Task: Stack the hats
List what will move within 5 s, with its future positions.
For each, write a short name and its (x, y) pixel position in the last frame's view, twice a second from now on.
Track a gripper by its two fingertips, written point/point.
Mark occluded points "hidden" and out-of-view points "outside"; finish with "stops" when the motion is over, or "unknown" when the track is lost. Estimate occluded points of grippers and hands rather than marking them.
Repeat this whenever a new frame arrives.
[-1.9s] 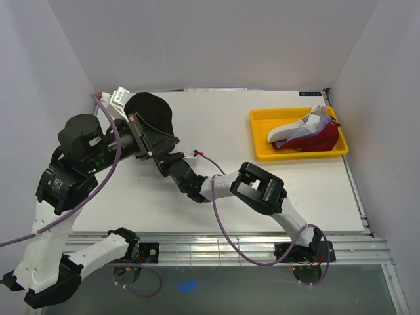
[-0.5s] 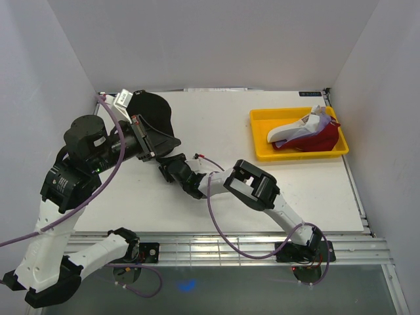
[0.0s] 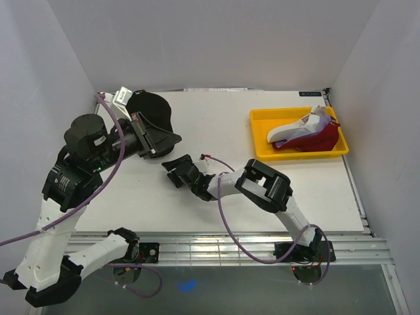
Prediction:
white NY cap: (297, 127) (297, 127) (297, 127) (297, 127) (297, 127) (297, 127) (296, 121) (278, 97) (235, 84) (185, 77) (141, 70)
robot's left gripper: (180, 136)/(180, 136) (197, 117)/(197, 117) (239, 117)/(245, 117) (265, 129)/(271, 134) (271, 136)/(277, 142) (279, 138)/(281, 140) (281, 135)/(281, 135) (263, 105)/(263, 105) (210, 71)/(210, 71) (126, 75)/(126, 75) (128, 88)/(128, 88)
robot's right gripper: (164, 164)/(169, 174) (201, 171)/(210, 178) (280, 135)/(291, 144) (267, 119)/(281, 124) (259, 122)/(273, 126) (257, 126)/(271, 130) (257, 126)/(271, 130) (256, 119)/(270, 123) (235, 91)/(248, 97) (191, 96)/(197, 106) (158, 91)/(160, 104)

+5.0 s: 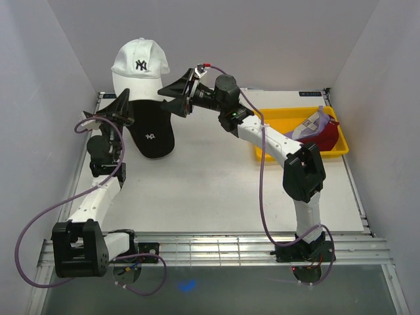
white NY cap: (140, 70) (132, 80) (134, 83) (133, 85) (139, 80) (140, 79) (139, 80) (138, 90) (139, 97) (141, 104) (143, 111)
robot's left gripper: (127, 89)/(127, 89) (122, 98)/(122, 98) (122, 103)/(122, 103) (121, 106)/(121, 106) (125, 100)/(125, 100) (124, 97)/(124, 97) (124, 97)/(124, 97) (127, 110)/(127, 110) (133, 121)/(133, 121) (138, 132)/(138, 132) (142, 140)/(142, 140)
robot's right gripper: (158, 92)/(161, 105) (151, 92)/(153, 106) (148, 97)/(150, 107) (150, 99)/(150, 102) (154, 97)/(154, 99) (153, 97)/(154, 99) (153, 96)/(153, 98) (154, 106)/(154, 108) (157, 112)/(157, 114) (161, 121)/(161, 123) (164, 128)/(165, 130)

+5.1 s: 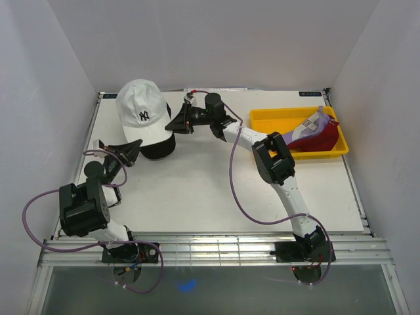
white NY cap: (144, 113) (145, 118) stops
robot's left gripper: (143, 141)/(143, 141) (146, 147)/(146, 147) (147, 151)/(147, 151) (147, 152)/(147, 152) (150, 158)/(150, 154) (156, 170)/(156, 169) (155, 167)/(155, 167) (153, 163)/(153, 162) (132, 110)/(133, 109) (128, 78)/(128, 77) (129, 86)/(129, 85)
robot's right gripper: (165, 129)/(166, 131) (168, 135)/(169, 137) (169, 139)/(171, 141) (170, 140)/(171, 141) (171, 139)/(172, 140) (171, 136)/(172, 137) (171, 134)/(173, 135) (176, 138)/(182, 142) (182, 142)/(191, 147) (175, 119)/(184, 124) (166, 110)/(173, 115)

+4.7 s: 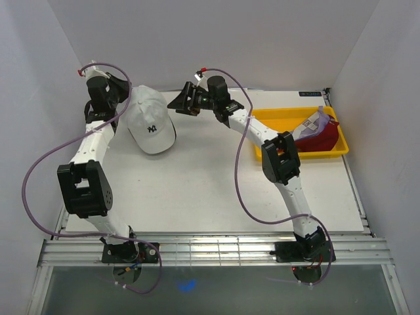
robot's left gripper: (128, 83)/(129, 83) (129, 86)/(129, 86) (129, 87)/(129, 87) (126, 88)/(127, 87) (123, 92)/(129, 87) (120, 82)/(128, 77) (132, 59)/(140, 55) (237, 97)/(244, 99) (286, 128)/(292, 132) (292, 131)/(298, 135) (294, 131)/(299, 136)
robot's right gripper: (168, 107)/(176, 111) (166, 118)/(173, 123) (166, 121)/(173, 126) (169, 128)/(176, 133) (171, 123)/(179, 128) (176, 117)/(184, 121) (218, 110)/(229, 115) (286, 105)/(296, 112) (279, 115)/(287, 122) (276, 117)/(284, 124) (275, 118)/(283, 125)

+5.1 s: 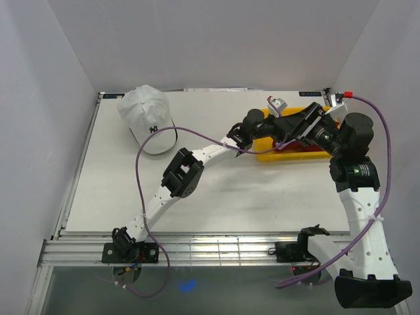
purple LA cap: (306, 129) hidden hidden hidden (300, 122) (283, 122) (274, 126) (266, 130) stops
dark red cap: (310, 136) (310, 136) (310, 136) (310, 136) (309, 137) (304, 138) stops
robot's left gripper: (294, 132)/(299, 136) (294, 134)/(299, 139) (293, 137)/(298, 140) (293, 136)/(295, 136) (289, 127)/(290, 127) (261, 118)/(261, 117) (249, 124)/(250, 124) (246, 130)/(246, 130) (243, 131)/(243, 131) (243, 134)/(243, 133) (248, 136)/(248, 135)

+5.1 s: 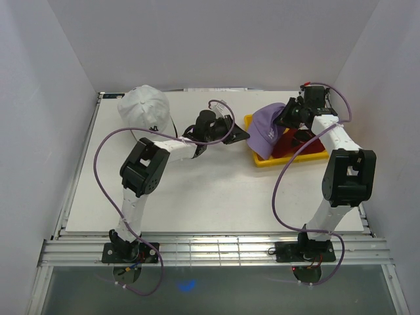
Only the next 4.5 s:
purple LA cap: (267, 129) (265, 127) (264, 126) (267, 112) (262, 81) (199, 44) (155, 55) (146, 60) (145, 67) (142, 76)
robot's left gripper: (248, 137)/(249, 136) (250, 132)/(252, 131) (254, 136)/(254, 136) (255, 131)/(255, 131) (253, 90)/(253, 90) (194, 62)/(194, 62) (150, 71)/(150, 71) (139, 77)/(139, 77) (137, 85)/(137, 85) (133, 92)/(133, 92)
robot's right gripper: (274, 122)/(275, 123) (273, 120)/(274, 121) (272, 117)/(273, 117) (273, 110)/(276, 111) (292, 75)/(303, 82) (238, 69)/(247, 76) (189, 75)/(194, 85) (177, 72)/(179, 85) (166, 79)/(167, 85) (163, 85)/(163, 88)

